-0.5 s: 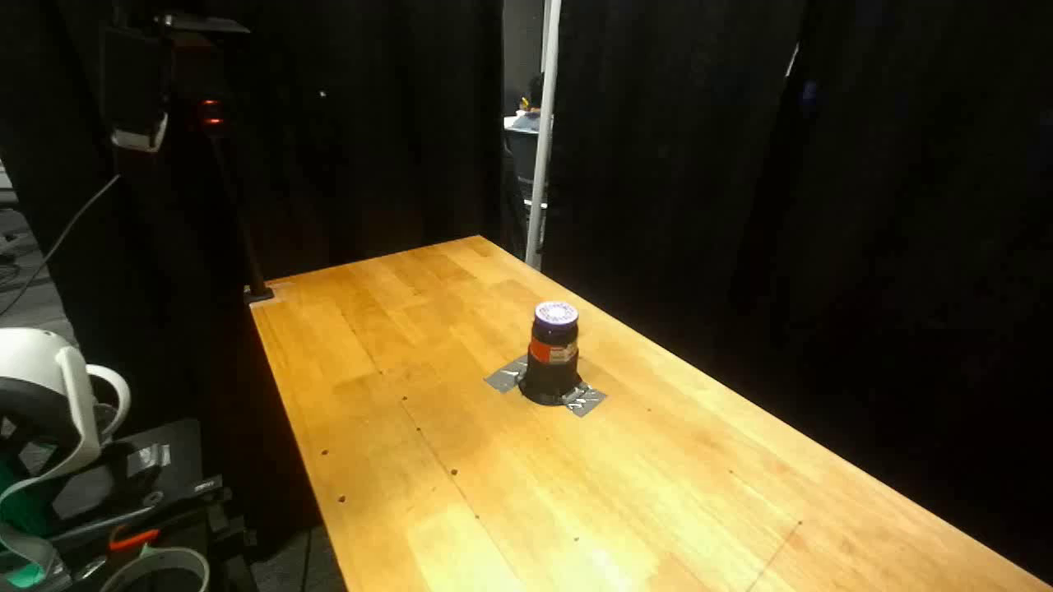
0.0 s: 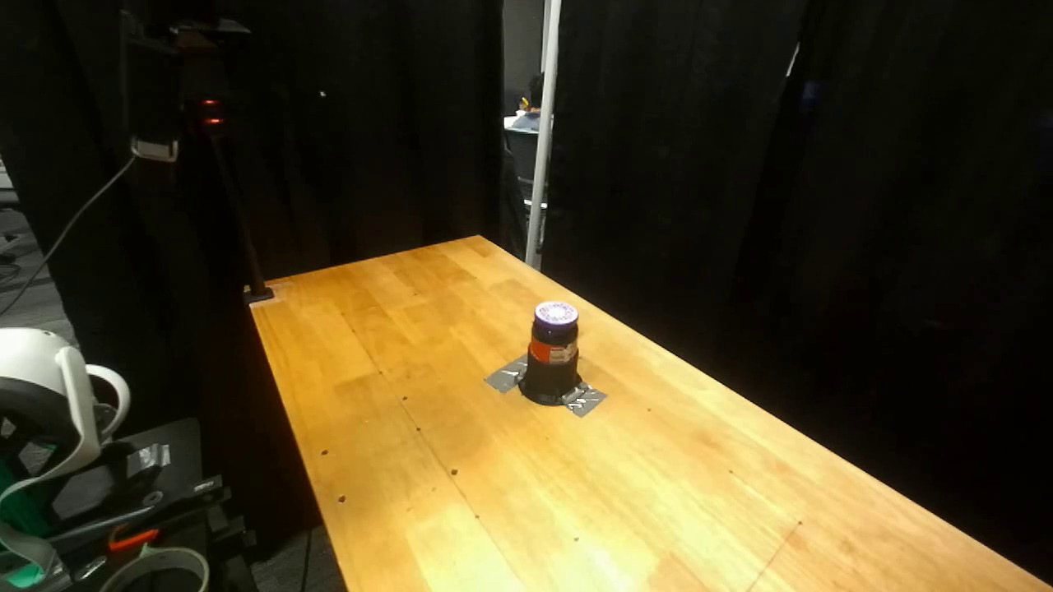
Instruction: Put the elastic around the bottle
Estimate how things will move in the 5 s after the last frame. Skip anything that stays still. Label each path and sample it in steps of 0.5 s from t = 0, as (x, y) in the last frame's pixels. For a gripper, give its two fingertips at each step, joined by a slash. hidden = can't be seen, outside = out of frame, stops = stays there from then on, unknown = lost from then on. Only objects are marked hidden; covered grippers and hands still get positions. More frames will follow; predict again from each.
thin rubber band: hidden hidden (479, 275) (512, 282) (545, 290) (562, 299) (566, 308) (568, 313) (570, 317) (567, 321) (546, 322)
gripper: (163, 185)/(164, 149) (377, 283)/(338, 245) (501, 307)/(456, 278) (558, 308)/(514, 283) (576, 316)/(532, 293) (588, 325)/(541, 306) (592, 334)/(544, 315) (593, 336)/(546, 317) (595, 342)/(552, 319) (590, 349)/(549, 324) (559, 345)/(520, 324)

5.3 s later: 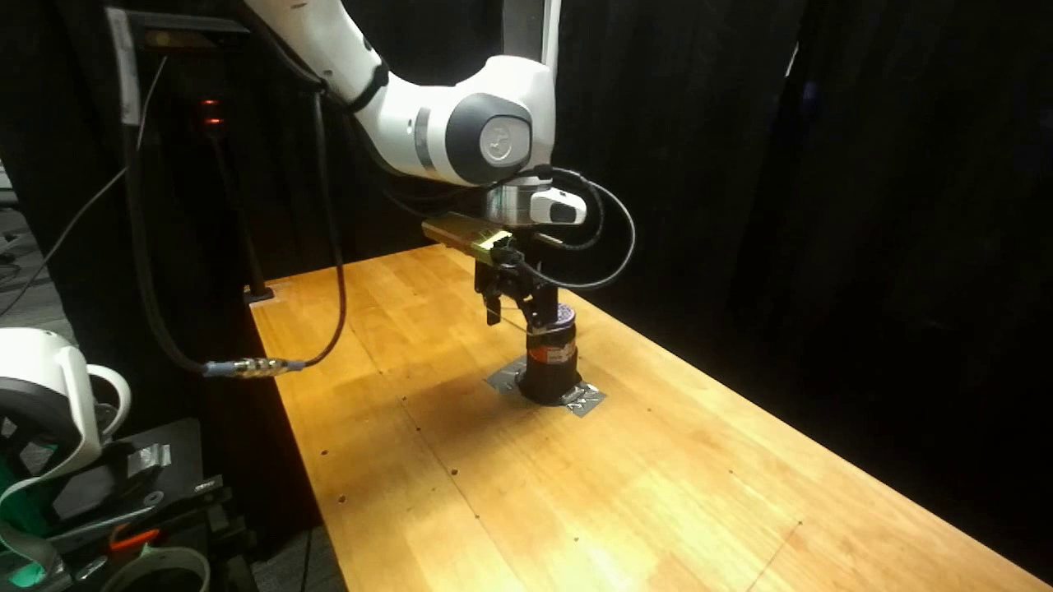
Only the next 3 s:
thin rubber band: (530, 326) (541, 332) (547, 334) stops
gripper: (532, 346)/(495, 324) (512, 350)/(496, 340) (538, 330)/(534, 327) (532, 313)/(530, 311) (503, 353)/(498, 345) (517, 340)/(495, 324) (503, 290)/(472, 277)

